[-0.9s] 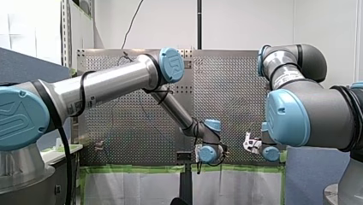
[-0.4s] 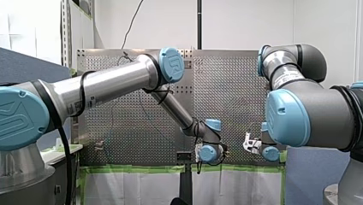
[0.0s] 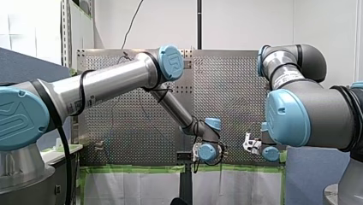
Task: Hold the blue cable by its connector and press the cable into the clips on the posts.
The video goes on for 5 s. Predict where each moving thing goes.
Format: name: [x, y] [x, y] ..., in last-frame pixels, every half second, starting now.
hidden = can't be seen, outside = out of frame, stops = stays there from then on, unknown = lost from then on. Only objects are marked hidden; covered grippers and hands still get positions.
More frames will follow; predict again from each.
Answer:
blue cable: [175, 147] [174, 146] [173, 146] [173, 146] [173, 145] [173, 145] [174, 144] [175, 142] [177, 137] [178, 131] [180, 125]
robot's left gripper: [221, 150] [216, 137] [210, 133] [206, 131] [201, 125] [196, 120] [189, 115] [181, 110] [175, 102] [167, 95] [162, 103]
robot's right gripper: [256, 144] [256, 144] [255, 144] [255, 144] [255, 145] [254, 145] [254, 136] [255, 127] [253, 115] [254, 111] [253, 98]

